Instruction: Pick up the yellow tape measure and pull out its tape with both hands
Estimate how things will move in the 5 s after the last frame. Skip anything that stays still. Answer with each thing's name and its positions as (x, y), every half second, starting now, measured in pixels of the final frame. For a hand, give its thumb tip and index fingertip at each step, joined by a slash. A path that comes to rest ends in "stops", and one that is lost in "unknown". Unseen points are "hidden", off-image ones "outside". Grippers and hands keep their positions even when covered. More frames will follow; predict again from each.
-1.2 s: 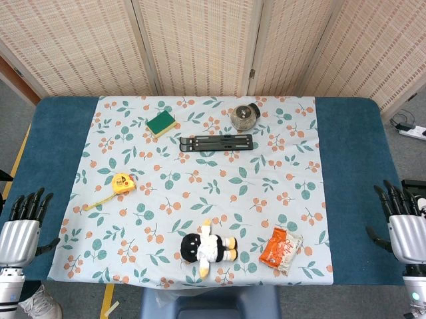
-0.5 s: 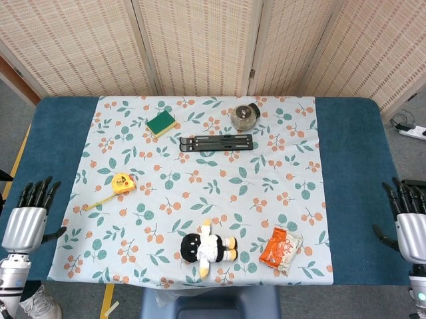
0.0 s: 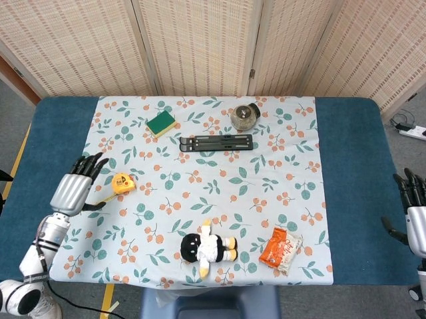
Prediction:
yellow tape measure: (123, 183) (123, 183) (123, 182) (121, 180) (118, 179) (119, 179) (131, 178) (158, 176) (188, 171) (204, 171) (209, 170)
left robot hand: (105, 203)/(108, 159) (128, 198)/(135, 157) (130, 194)/(136, 155) (122, 190)/(127, 154) (116, 189)/(122, 158) (117, 189)/(122, 164) (130, 189)/(134, 166) (159, 186)/(161, 164) (189, 183)/(190, 159) (206, 183)/(206, 158) (211, 183)/(211, 158)
right robot hand: (383, 217)/(394, 174) (386, 218)/(398, 175) (386, 219)/(399, 176) (388, 221)/(402, 178) (389, 223)/(402, 180) (390, 224)/(403, 181) (370, 220)/(379, 176) (314, 208)/(316, 163) (260, 197)/(261, 153) (234, 190)/(238, 147) (227, 187)/(231, 145)

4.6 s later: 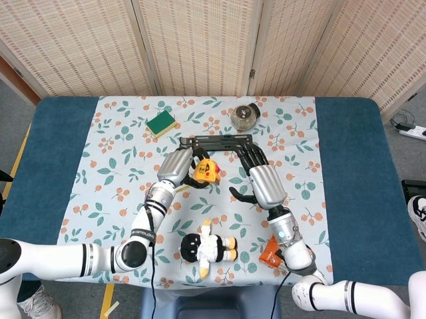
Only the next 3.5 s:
yellow tape measure: (206, 171) (210, 170) (213, 170) (213, 169) (210, 166) (207, 162) (201, 158) (194, 156)
left robot hand: (208, 183)/(208, 158) (212, 183)/(211, 157) (215, 182)/(214, 157) (215, 182)/(214, 156) (212, 179)/(210, 153) (210, 174)/(207, 149) (204, 170)/(201, 146) (196, 168)/(194, 144)
right robot hand: (230, 188)/(234, 146) (226, 187)/(231, 145) (222, 185)/(228, 144) (223, 180)/(231, 140) (231, 171)/(241, 141) (234, 167)/(241, 153) (234, 168)/(235, 164) (237, 167)/(237, 163)

